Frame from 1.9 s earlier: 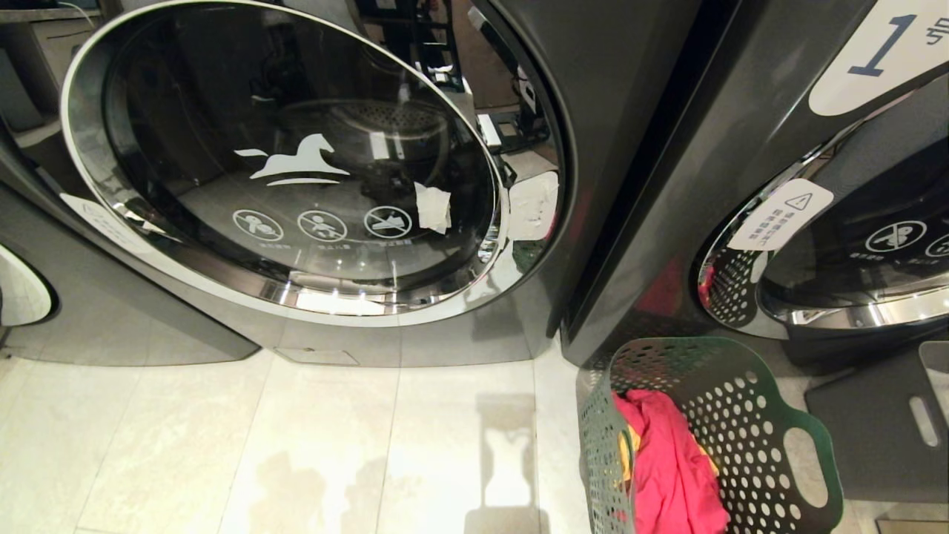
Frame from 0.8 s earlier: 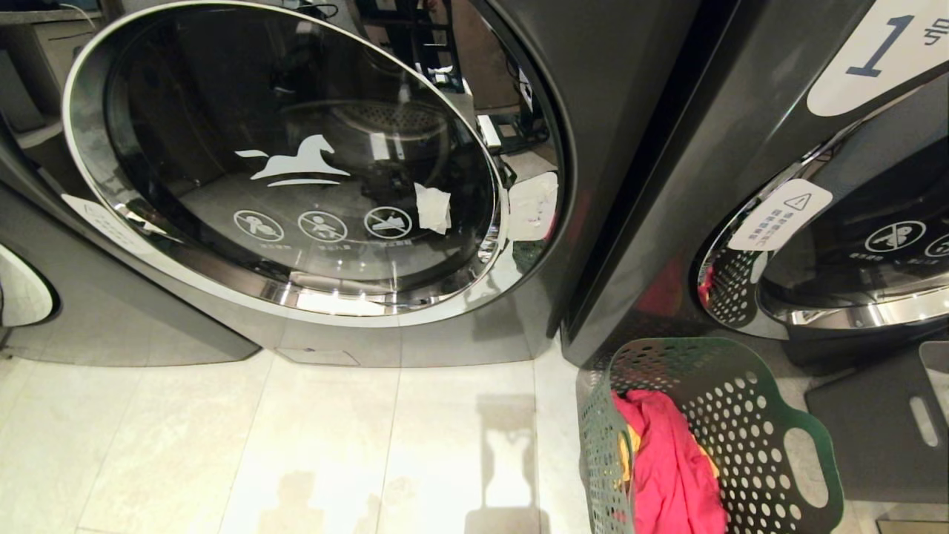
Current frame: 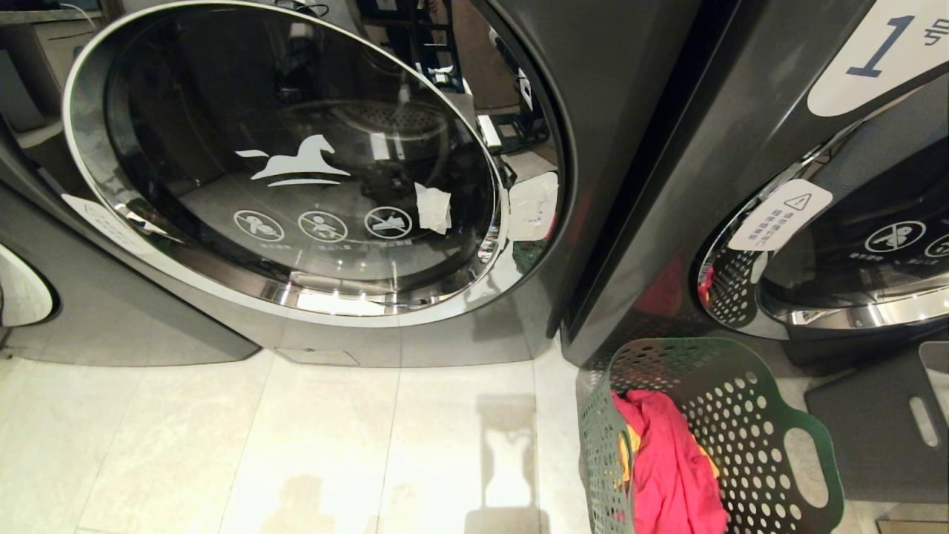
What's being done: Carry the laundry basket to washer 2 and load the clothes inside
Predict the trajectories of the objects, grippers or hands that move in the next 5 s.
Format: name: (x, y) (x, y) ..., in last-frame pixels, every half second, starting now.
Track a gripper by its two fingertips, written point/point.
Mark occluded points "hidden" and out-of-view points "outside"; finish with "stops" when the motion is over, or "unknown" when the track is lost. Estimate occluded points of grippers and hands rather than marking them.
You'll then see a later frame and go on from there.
round glass washer door: (297, 151) (297, 151) (297, 152) (306, 161) (331, 188) (353, 218) (371, 246) (373, 247) (381, 231) (386, 218) (356, 216)

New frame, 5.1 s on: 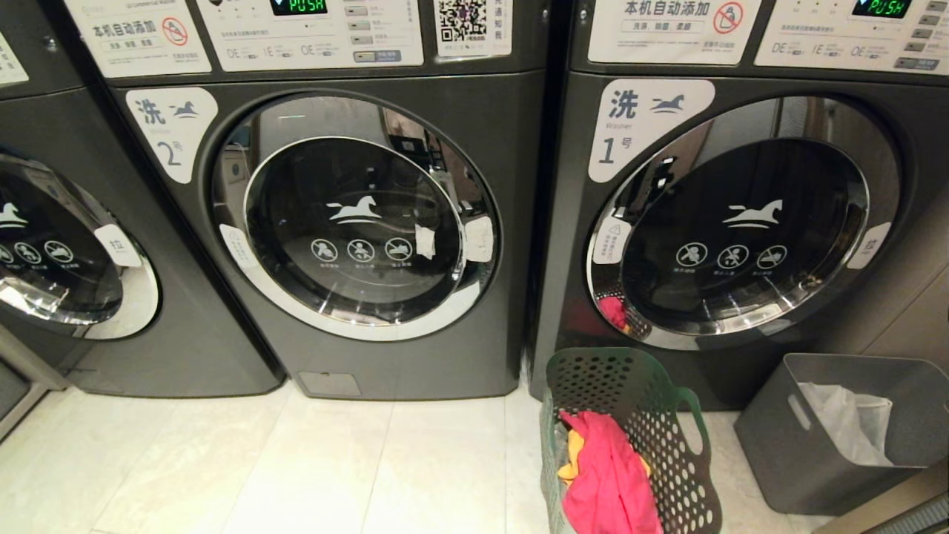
round glass washer door: (351, 217) (303, 218) (265, 217) (259, 217) (211, 228) (53, 291) stops
robot's left gripper: outside outside outside outside outside outside outside outside (19, 387)/(23, 386) (58, 423)/(113, 392) (40, 428)/(120, 385)

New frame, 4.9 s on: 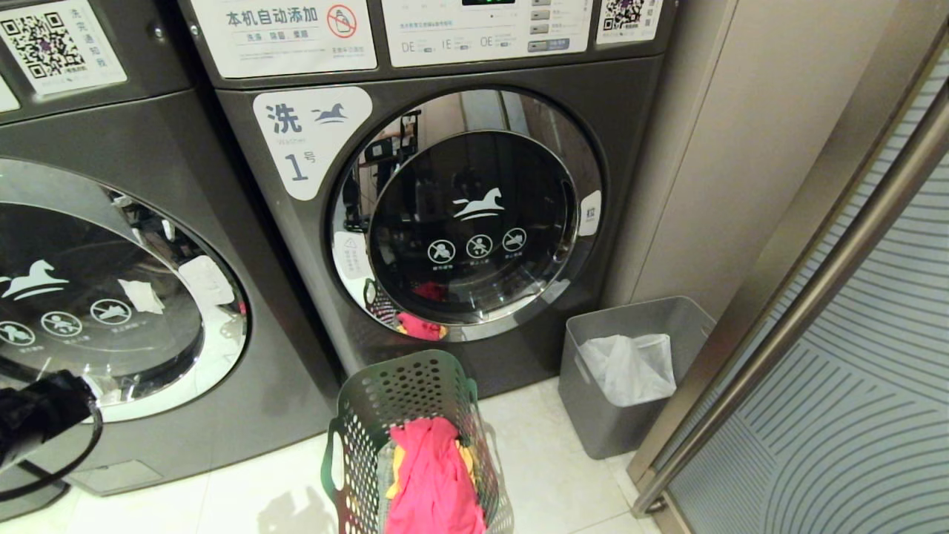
robot's left gripper: (36, 424)/(115, 383) (63, 421)/(138, 381) (95, 354)/(165, 338) (104, 345)/(172, 333) (101, 345)/(170, 332) (97, 339)/(167, 327) (90, 335)/(162, 323) (88, 335)/(160, 323) (86, 332)/(159, 320) (84, 328)/(156, 317) (128, 307)/(191, 302)

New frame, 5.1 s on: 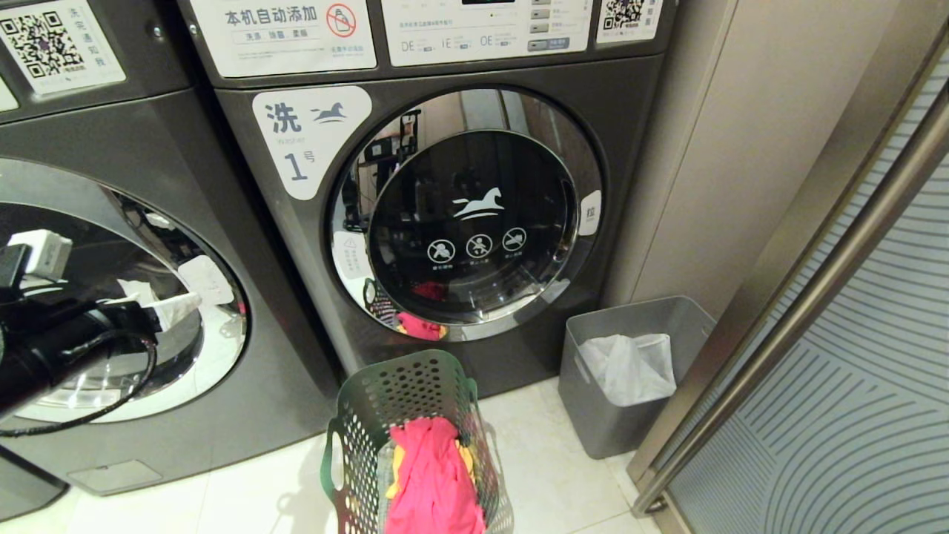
robot's left gripper: (141, 303)/(201, 299) (194, 292)/(241, 296) (201, 279)/(248, 284) (168, 301)/(217, 302) (129, 321)/(174, 324) (128, 328)/(172, 330) (151, 329)/(185, 337) (158, 320)/(181, 335) (162, 306)/(185, 323) (190, 301)/(215, 316) (195, 291)/(223, 304)

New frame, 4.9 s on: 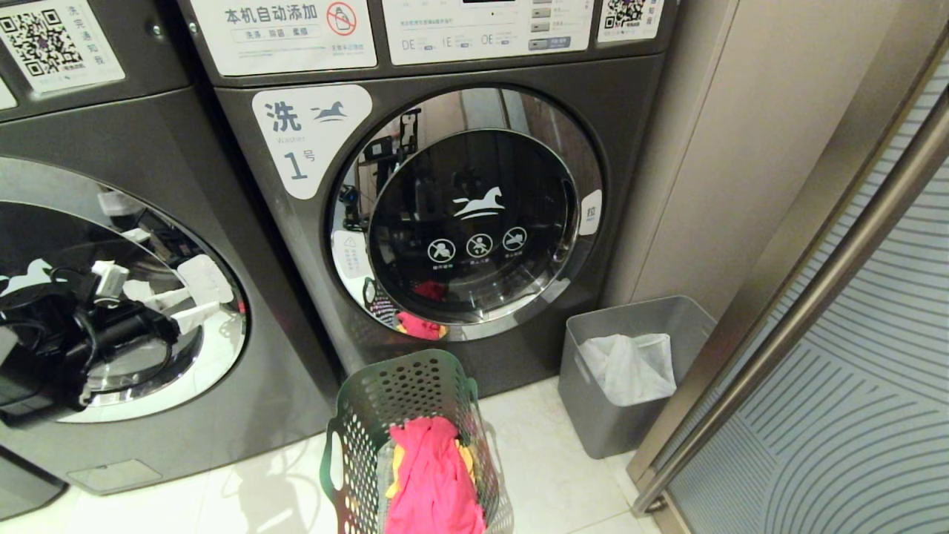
round glass washer door: (53, 291) (54, 291) (56, 288) (55, 288) (53, 288) (51, 288) (48, 289) (49, 293) (46, 297) (38, 301) (36, 306)
robot's left gripper: (193, 293)/(221, 307) (203, 288)/(230, 299) (211, 285)/(234, 294) (219, 290)/(237, 302) (222, 293)/(235, 310) (232, 295)/(241, 315) (245, 300)/(250, 323) (247, 308)/(248, 331) (232, 306)/(234, 328) (164, 305)/(171, 327) (76, 310)/(89, 330)

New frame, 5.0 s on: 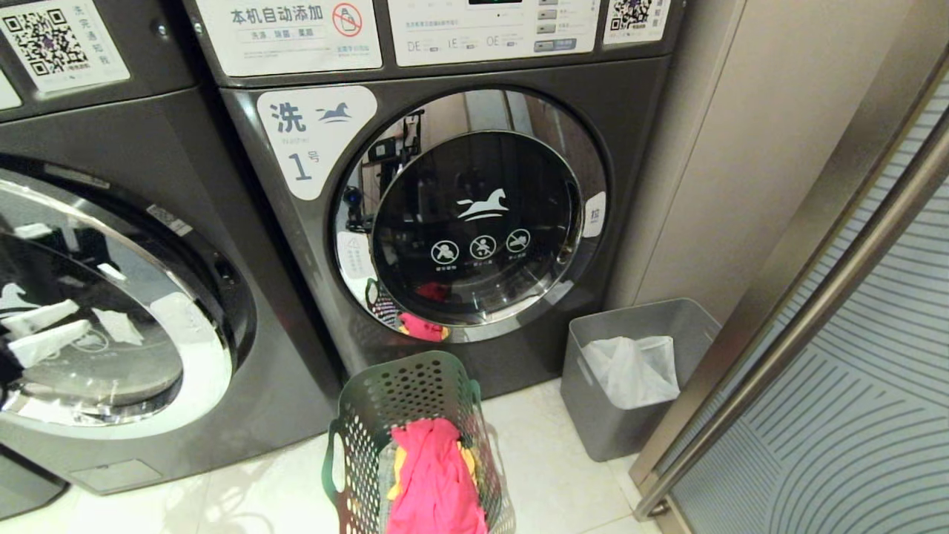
round glass washer door: (36, 306) (16, 353) (3, 402) (0, 446) (0, 475) (0, 477) (0, 467) hidden hidden hidden hidden
robot's left gripper: (76, 310)/(89, 330) outside outside outside outside outside outside outside outside outside (100, 406)/(104, 406)

